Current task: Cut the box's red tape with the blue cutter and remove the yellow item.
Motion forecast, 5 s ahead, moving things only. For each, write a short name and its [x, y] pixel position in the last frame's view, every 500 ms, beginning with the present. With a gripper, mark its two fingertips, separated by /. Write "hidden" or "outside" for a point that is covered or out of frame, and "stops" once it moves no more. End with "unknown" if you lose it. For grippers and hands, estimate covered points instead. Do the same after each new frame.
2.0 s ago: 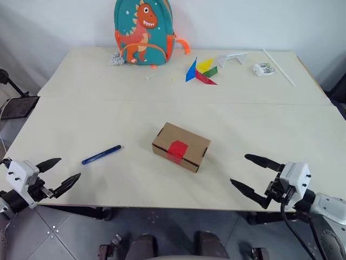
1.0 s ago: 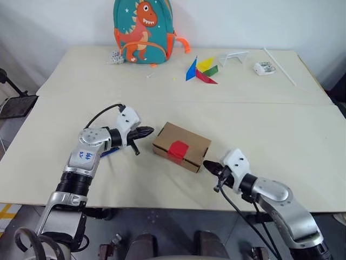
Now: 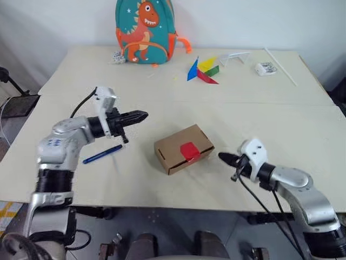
cardboard box with red tape: [183, 149] [180, 148] [177, 145] [175, 145] [172, 145] [178, 145] [176, 145] [176, 145] [176, 145] [178, 144] [180, 144]
blue cutter: [101, 155] [100, 155] [99, 155] [98, 155] [96, 157] [101, 154] [98, 155] [98, 155] [99, 154] [127, 169] [154, 185]
left gripper: [148, 113]/[148, 115] [155, 128]/[155, 130] [158, 143]/[158, 144] [159, 153]/[159, 155] [79, 157]/[82, 161] [31, 170]/[48, 183] [52, 152]/[66, 168] [97, 147]/[105, 164] [98, 147]/[104, 158] [126, 165]/[129, 172] [154, 182]/[154, 187]
right gripper: [219, 154]/[218, 155] [203, 151]/[203, 152] [194, 136]/[194, 138] [186, 122]/[185, 124] [216, 126]/[213, 133] [203, 144]/[198, 180] [210, 140]/[205, 176] [206, 145]/[202, 179] [204, 147]/[199, 181] [213, 156]/[207, 188] [222, 165]/[216, 195]

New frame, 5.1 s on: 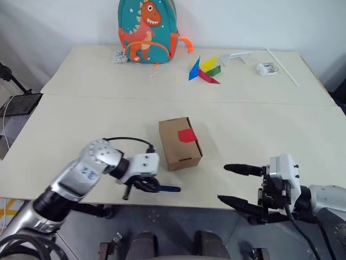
blue cutter: [159, 188] [172, 189] [178, 189] [178, 189] [176, 188] [175, 188] [186, 184] [194, 176] [195, 167] stops
left gripper: [160, 186]/[159, 190] [173, 187]/[172, 191] [178, 187]/[177, 191] [178, 187]/[177, 191] [176, 187]/[175, 191] [175, 186]/[174, 191] [184, 182]/[182, 186] [193, 173]/[191, 178] [198, 165]/[196, 171] stops
right gripper: [224, 167]/[217, 196] [208, 179]/[205, 192] [193, 184]/[192, 187] [189, 186]/[188, 189] [179, 184]/[179, 188] [176, 184]/[175, 188] [197, 180]/[196, 184] [210, 173]/[205, 179] [205, 165]/[196, 174] [198, 163]/[192, 169] [196, 165]/[191, 169]

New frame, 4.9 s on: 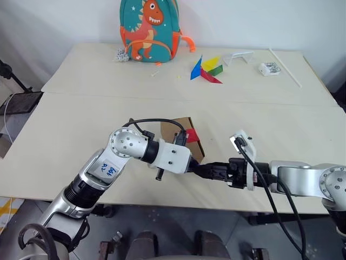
cardboard box with red tape: [182, 144] [182, 144] [183, 143] [183, 142] [186, 141] stops
blue cutter: [195, 166] [195, 166] [195, 165] [194, 165] [212, 149] [252, 149] [247, 139] [224, 135] [209, 132] stops
left gripper: [198, 164]/[196, 169] [198, 164]/[196, 169] [198, 163]/[196, 168] [197, 142]/[193, 171] [160, 118]/[165, 136] [171, 123]/[172, 127] [180, 124]/[180, 126] [181, 126]/[181, 128] stops
right gripper: [197, 166]/[191, 170] [195, 164]/[190, 168] [193, 162]/[191, 166] [195, 162]/[193, 166] [216, 149]/[215, 152] [258, 152]/[257, 155] [251, 140]/[249, 144] [224, 134]/[223, 137] [207, 131]/[206, 134] stops

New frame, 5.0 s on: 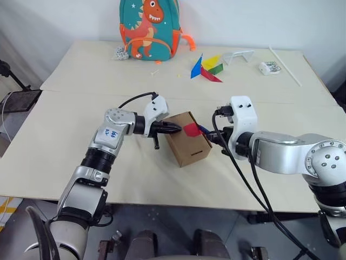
cardboard box with red tape: [188, 139] [188, 140] [188, 142] [187, 143] [187, 144] [189, 144] [188, 144] [188, 144] [184, 145] [181, 146] [180, 155]
blue cutter: [209, 134] [211, 139] [209, 142] [210, 148] [209, 148] [248, 141] [285, 154] hidden [274, 164] stops
left gripper: [182, 128]/[182, 129] [184, 128]/[184, 130] [185, 129]/[185, 131] [186, 130]/[186, 132] [187, 131]/[187, 133] [187, 132]/[187, 133] [177, 133]/[177, 135] [154, 140]/[154, 141] [162, 145]/[162, 147] [164, 153]/[164, 154] [162, 164]/[162, 165]
right gripper: [208, 133]/[207, 136] [211, 139]/[209, 142] [210, 142]/[208, 146] [211, 149]/[209, 152] [210, 148]/[208, 152] [250, 141]/[248, 144] [275, 151]/[272, 155] [246, 142]/[241, 147] [213, 142]/[212, 144] [200, 151]/[200, 153] [198, 163]/[198, 165]

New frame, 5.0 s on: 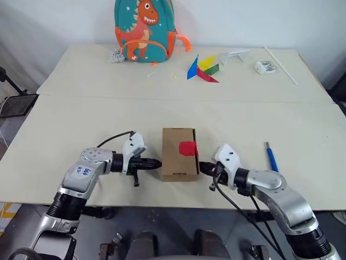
left gripper: [162, 164]/[162, 165] [159, 145]/[159, 146] [175, 141]/[175, 142] [177, 142]/[177, 144] [178, 146]/[178, 147] [178, 147]/[178, 148] [178, 147]/[178, 148] [178, 147]/[178, 148] [177, 147]/[177, 148] stops
right gripper: [198, 163]/[198, 165] [215, 152]/[208, 160] [198, 148]/[197, 150] [195, 147]/[194, 148] [194, 149]/[193, 151] [195, 149]/[194, 151] [194, 149]/[194, 152] [209, 154]/[209, 156] [210, 148]/[210, 150] [202, 150]/[202, 152] [196, 154]/[195, 155]

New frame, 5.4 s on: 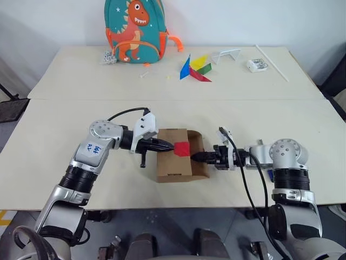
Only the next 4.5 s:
cardboard box with red tape: [182, 155] [189, 152] [200, 146] [205, 143] [211, 134] [211, 131] [208, 133] [206, 135] [205, 135] [198, 138]
blue cutter: [267, 161] [272, 163] [275, 165] [277, 166] [277, 166] [277, 166] [276, 165] stops
left gripper: [174, 147]/[174, 148] [177, 145]/[177, 147] [183, 141]/[183, 143] [187, 140]/[187, 141] [182, 150]/[182, 151] [183, 151]/[183, 152] [181, 147]/[181, 149] [179, 144]/[179, 146] [178, 142]/[178, 144] [170, 148]/[170, 150]
right gripper: [191, 157]/[190, 158] [200, 152]/[199, 154] [211, 144]/[210, 146] [216, 140]/[215, 142] [223, 128]/[221, 130] [223, 126]/[222, 128] [221, 127]/[220, 129] [219, 128]/[218, 131] [218, 128]/[216, 130] [213, 130]/[211, 132]

